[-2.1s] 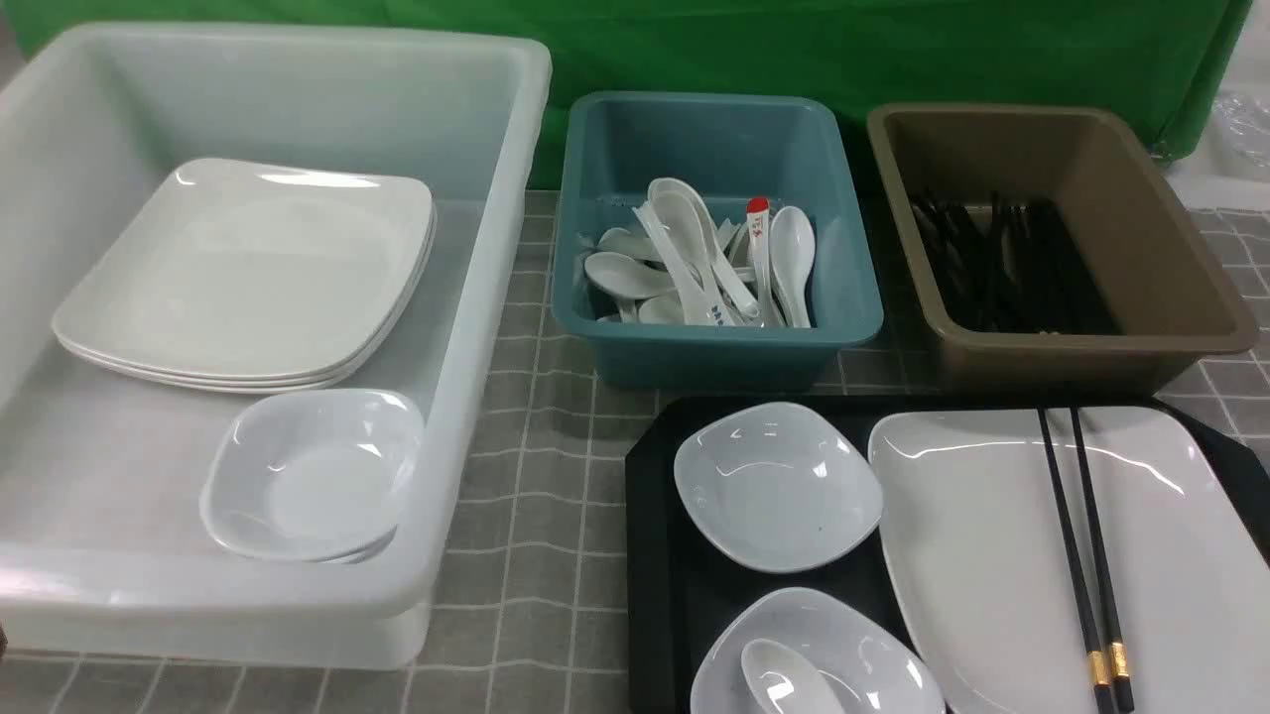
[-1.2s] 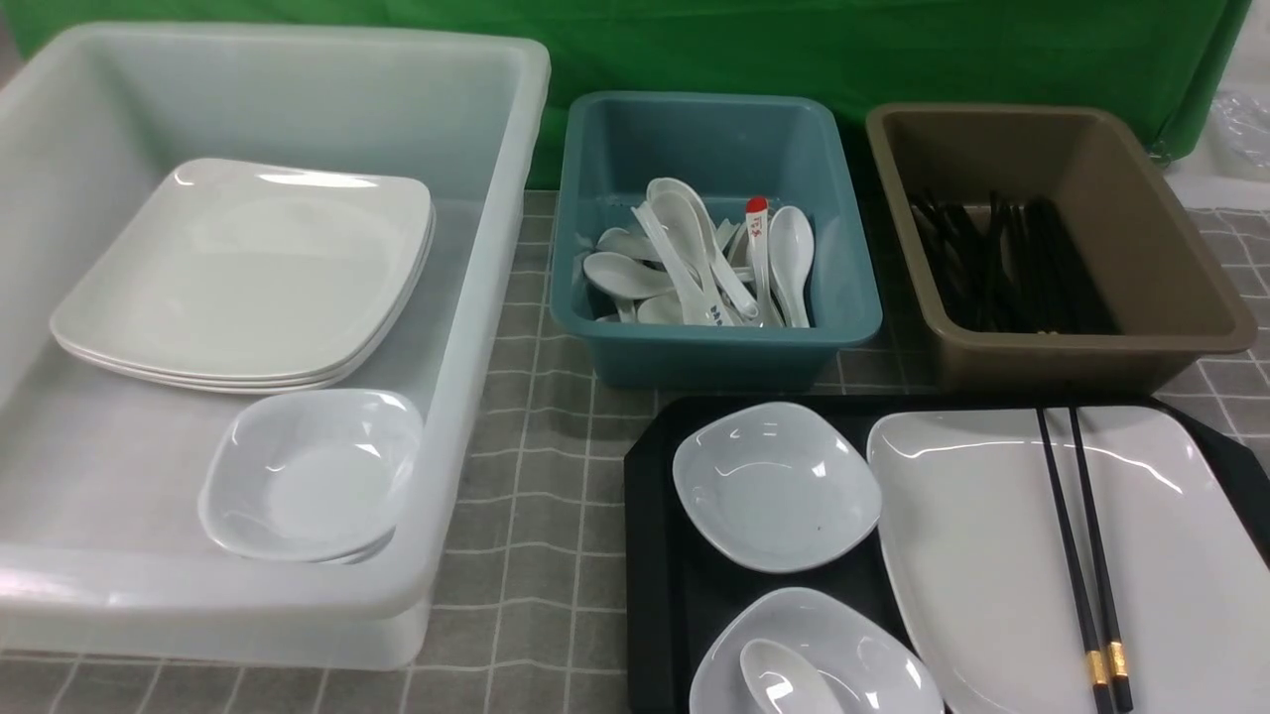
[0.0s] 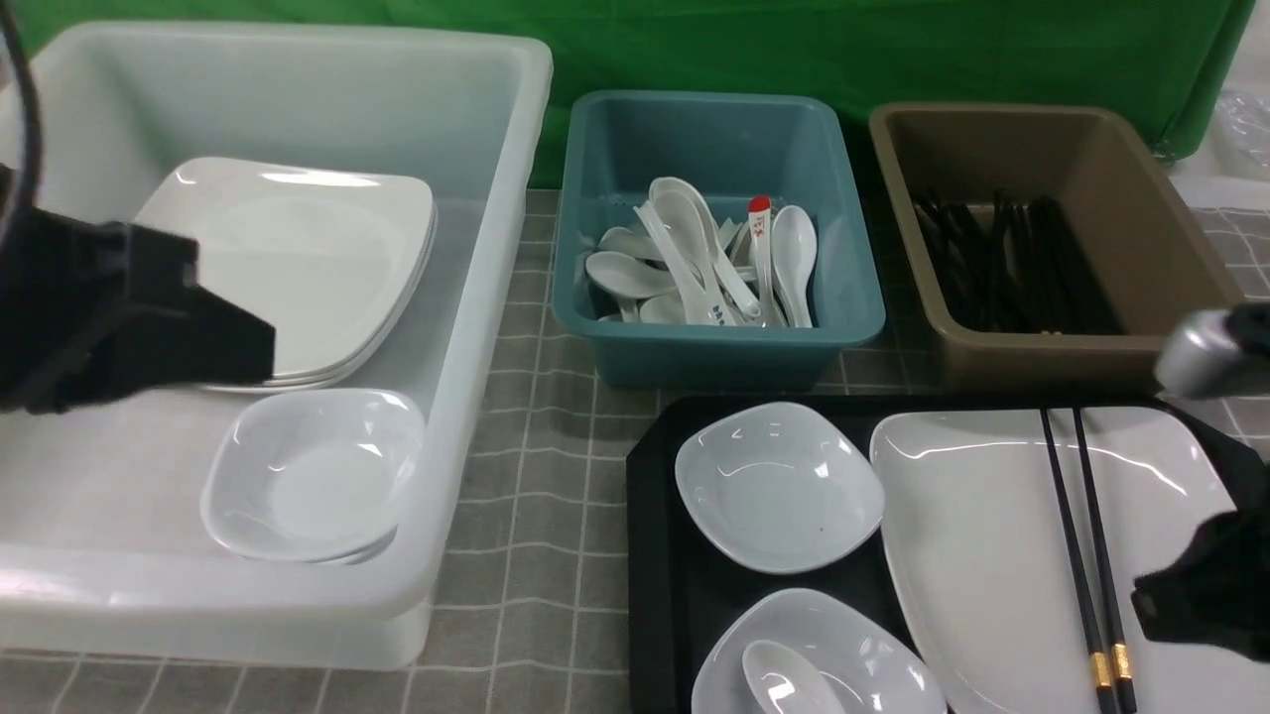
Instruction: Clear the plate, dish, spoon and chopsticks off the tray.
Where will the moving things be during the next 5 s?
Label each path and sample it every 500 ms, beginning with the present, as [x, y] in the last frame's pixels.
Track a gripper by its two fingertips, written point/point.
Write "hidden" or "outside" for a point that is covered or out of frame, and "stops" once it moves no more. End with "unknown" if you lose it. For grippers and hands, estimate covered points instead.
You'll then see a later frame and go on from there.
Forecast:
black chopsticks with gold bands: [1089, 563] [1089, 563] [1089, 563] [1124, 499] [1138, 388] [1074, 89] [1034, 254] [1036, 268] stops
robot's left gripper: [269, 354]/[269, 354] [653, 531]/[653, 531] [772, 561]/[772, 561] [781, 544]/[781, 544] [865, 294]/[865, 294] [857, 288]/[857, 288] [775, 429]/[775, 429] [716, 522]/[716, 523] [802, 636]/[808, 647] [884, 700]/outside outside
robot's right gripper: [1152, 550]/[1157, 550] [1167, 503]/[1211, 503] [1051, 546]/[1133, 545] [1096, 599]/[1120, 598] [1160, 336]/[1188, 336] [1078, 79]/[1101, 80] [1049, 165]/[1101, 164] [1141, 324]/[1149, 322] [1125, 562]/[1170, 541] [1200, 526]/[1254, 506] [1200, 526]/[1254, 507]

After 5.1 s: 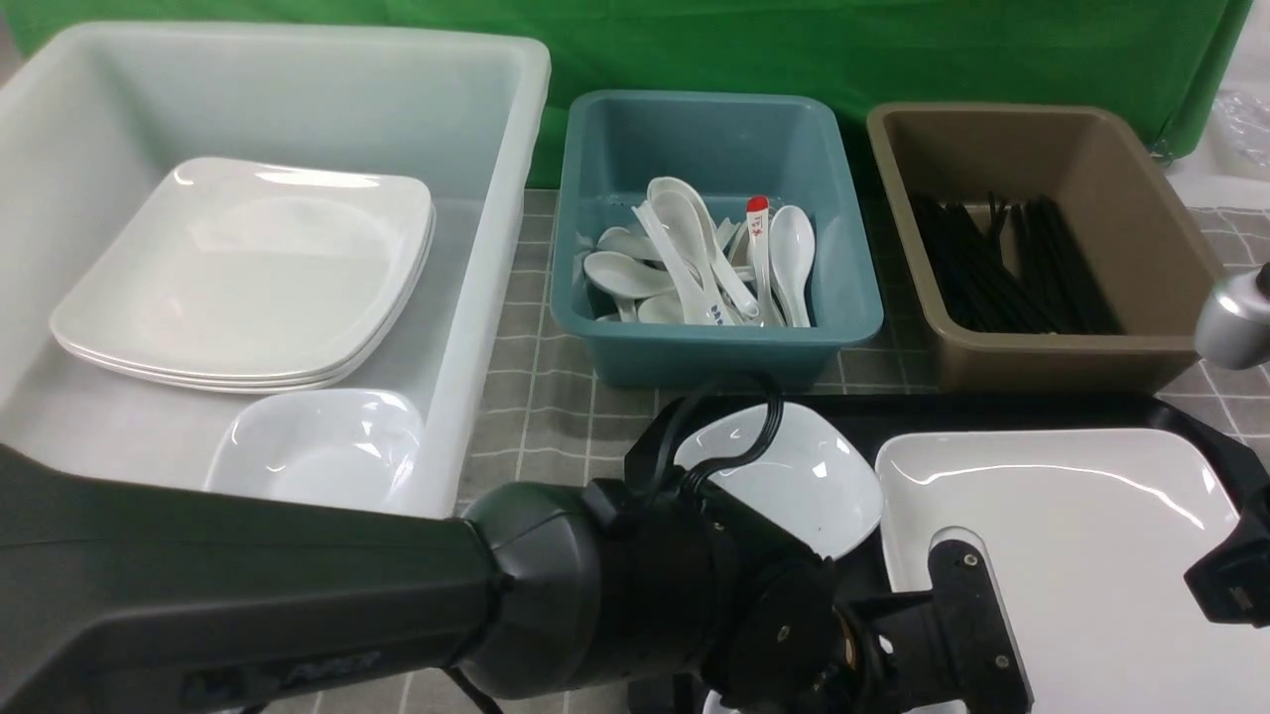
white soup spoon: hidden hidden [760, 158] [702, 151] hidden [671, 282] stops
small white dish: [818, 680] [817, 691] [816, 696] [816, 696] [816, 696] [816, 696] [805, 683] [588, 390] [363, 306] [291, 433] [311, 466]
robot's left gripper: outside [844, 577]/[871, 611] [768, 99]/[802, 106] [693, 141]/[770, 162] [741, 578]/[743, 579] [751, 593]/[807, 638] [756, 666]/[780, 684] [644, 324]/[649, 325] [159, 307]/[164, 307] [232, 386]/[257, 388] [191, 256]/[270, 261]
robot's right gripper: [1200, 526]/[1254, 507] [1188, 496]/[1242, 481] [1158, 408]/[1214, 397] [1157, 401]/[1212, 391] [1156, 396]/[1211, 386] [1156, 399]/[1212, 389] [1158, 405]/[1213, 395] [1103, 389]/[1154, 380] [791, 286]/[794, 283] [614, 352]/[618, 349] [716, 387]/[720, 383]

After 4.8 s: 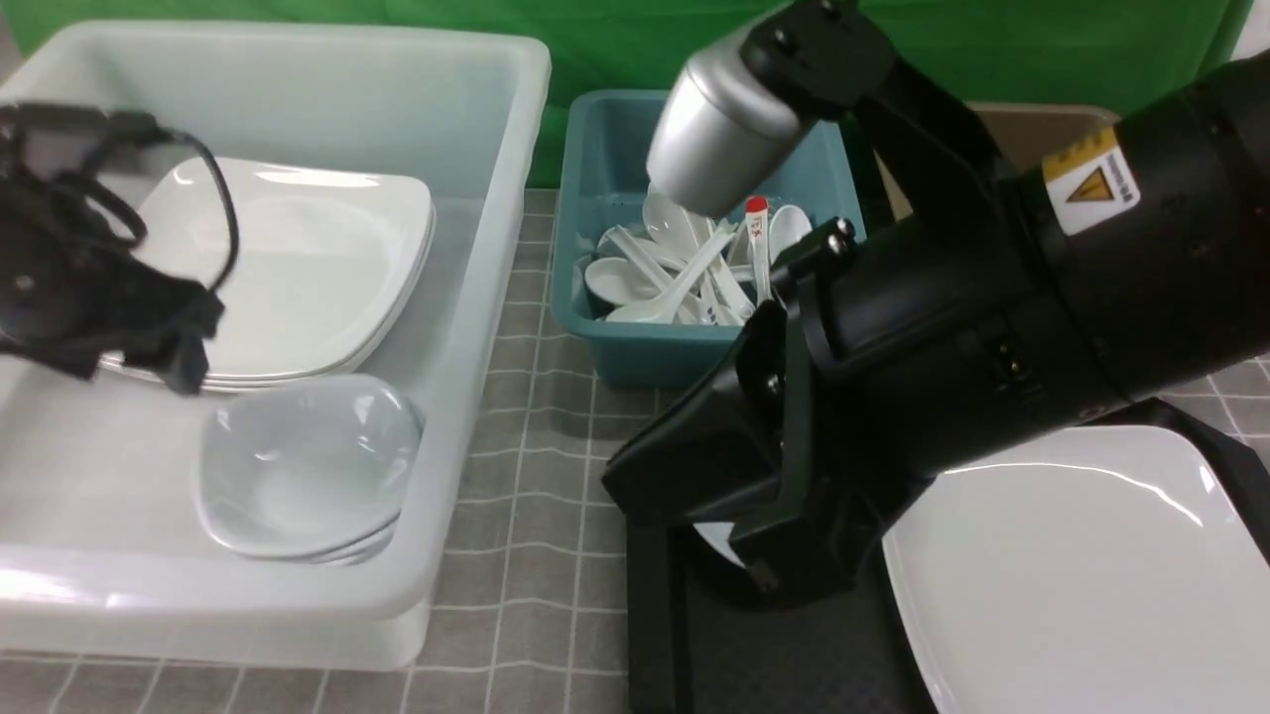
small white dish: [778, 486] [778, 486] [777, 483] [769, 467] [722, 418] [485, 295] [254, 303] [314, 464] hidden hidden hidden
robot's left gripper: [118, 365]/[208, 377] [639, 311]/[642, 312] [773, 530]/[812, 574] [772, 524]/[827, 592] [781, 510]/[791, 523] [585, 133]/[590, 136] [345, 357]/[351, 360] [337, 351]/[421, 376] [787, 337]/[793, 338] [866, 438]/[929, 450] [881, 469]/[951, 481]
robot's right gripper: [629, 391]/[633, 387] [1010, 340]/[1015, 337] [1187, 294]/[1195, 292] [1175, 300]/[1183, 298] [1115, 302]/[1122, 300] [999, 287]/[1005, 286] [697, 365]/[702, 362] [749, 323]/[754, 319] outside outside outside

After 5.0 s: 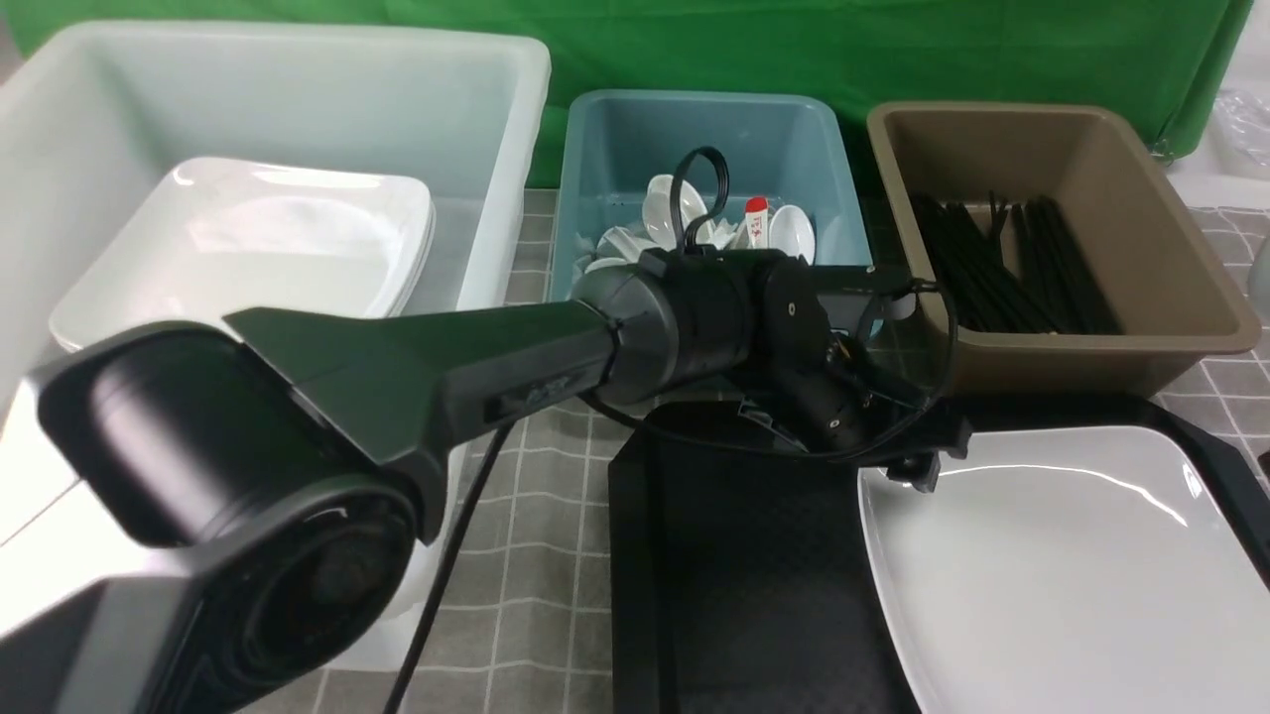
large white square plate: [1070, 585] [1058, 574] [938, 430] [654, 143] [271, 113] [209, 191] [225, 256] [240, 262] stops
robot's left gripper: [881, 469]/[951, 481] [912, 495]/[936, 499] [859, 238]/[865, 239] outside outside [41, 213]/[50, 206] outside/[12, 208] [282, 108]/[284, 108] [113, 119]/[113, 119] [140, 547]/[140, 547] [165, 516]/[165, 516]
robot's right gripper: outside [1267, 399]/outside [1218, 305]/[1226, 301] [896, 152]/[902, 149] [662, 122]/[668, 120] [618, 151]/[623, 149] [623, 174]/[629, 172] [705, 43]/[712, 41] outside outside outside

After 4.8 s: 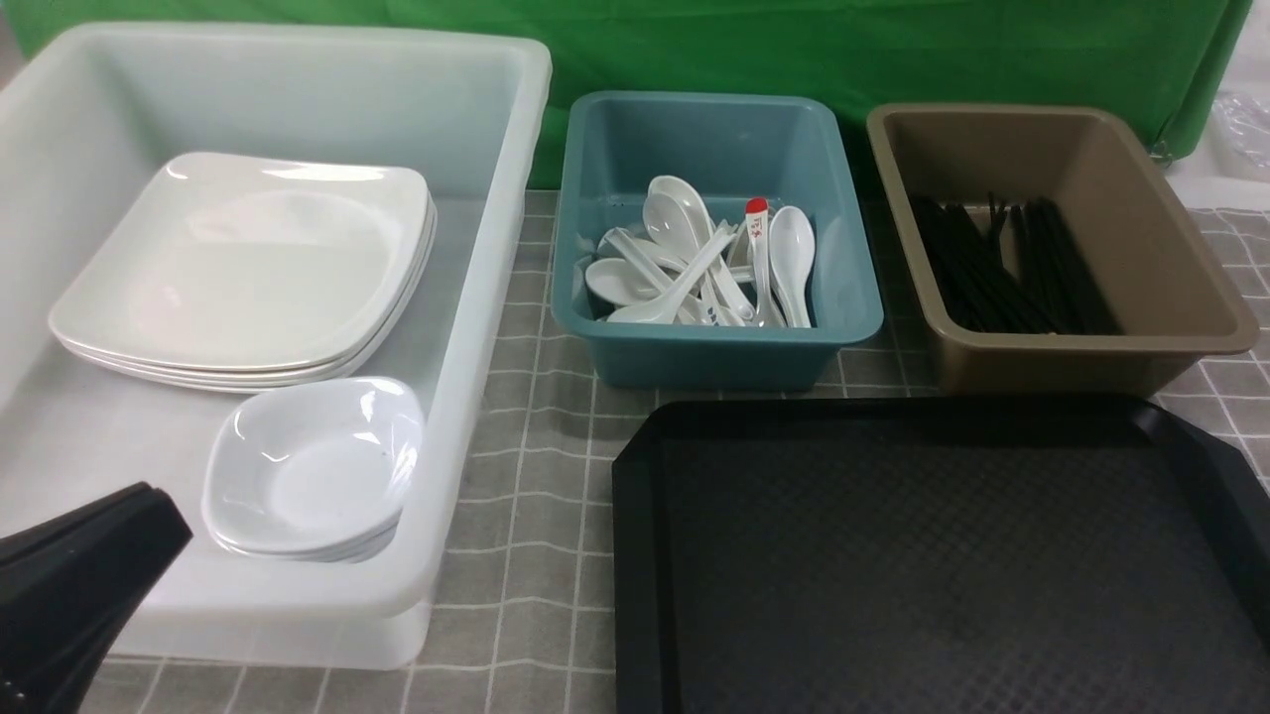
robot's left gripper: [165, 517]/[165, 517] [165, 516]/[165, 517] outside outside [26, 635]/[27, 635] stops

